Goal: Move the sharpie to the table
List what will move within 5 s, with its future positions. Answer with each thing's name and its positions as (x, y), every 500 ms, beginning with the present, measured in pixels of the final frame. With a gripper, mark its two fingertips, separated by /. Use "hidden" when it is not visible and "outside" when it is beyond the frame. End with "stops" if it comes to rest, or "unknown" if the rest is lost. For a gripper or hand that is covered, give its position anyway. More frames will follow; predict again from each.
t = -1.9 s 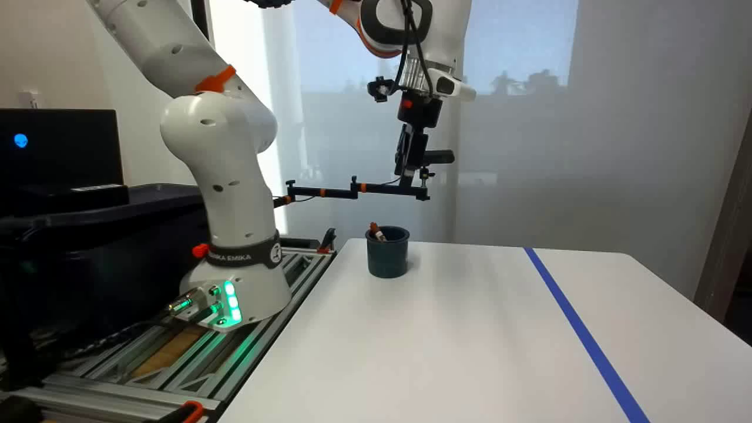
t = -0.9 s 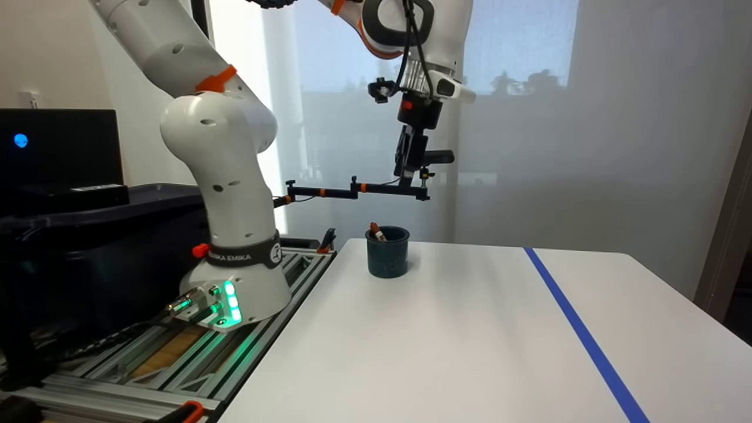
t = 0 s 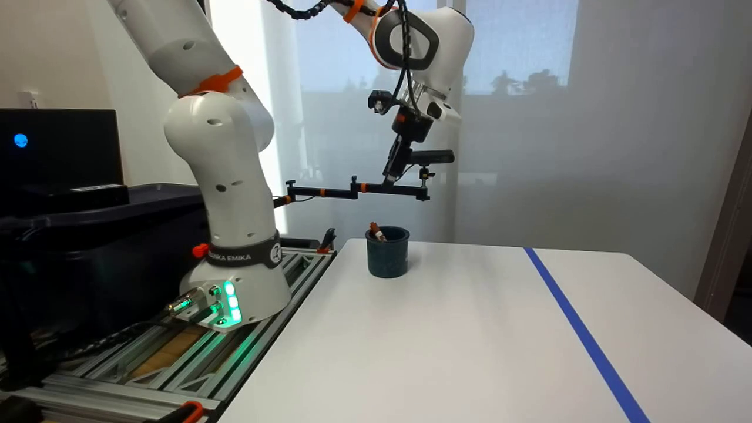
red and white marker: (385, 246) (385, 246) (385, 246) (385, 246) (385, 246) (385, 246) (386, 248) (389, 249) (391, 244) (392, 225) (389, 199)
gripper: (386, 190)/(386, 177) (386, 201)/(389, 188) (385, 218)/(389, 206) (385, 225)/(392, 213) (382, 229)/(388, 221) (371, 233)/(380, 225) (368, 233)/(376, 227) (369, 231)/(373, 228) (372, 228)/(375, 226) (374, 207)/(377, 205) (371, 180)/(374, 178)

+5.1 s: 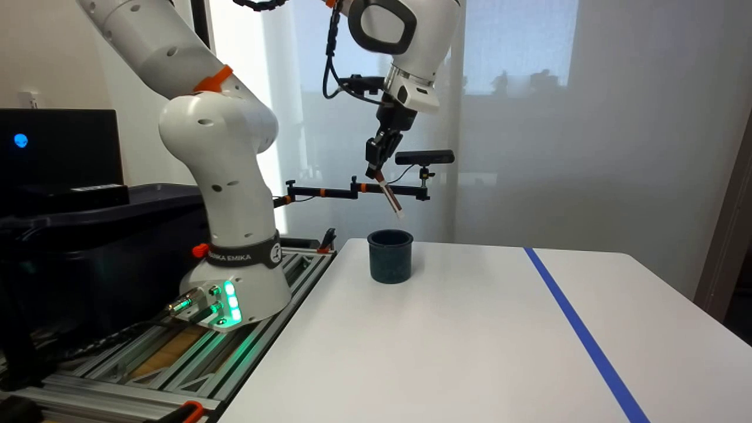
red and white marker: (389, 195) (381, 205) (377, 218) (400, 234) (438, 238) (456, 247) (466, 258) (467, 264) (464, 277) (473, 298) (490, 331)
gripper: (370, 178)/(373, 176) (360, 183)/(364, 182) (355, 196)/(359, 196) (377, 214)/(380, 213) (413, 227)/(415, 225) (449, 235)/(448, 232) (452, 253)/(451, 249) (443, 266)/(441, 262) (436, 275)/(429, 262) (416, 242)/(405, 225) (376, 203)/(376, 192)

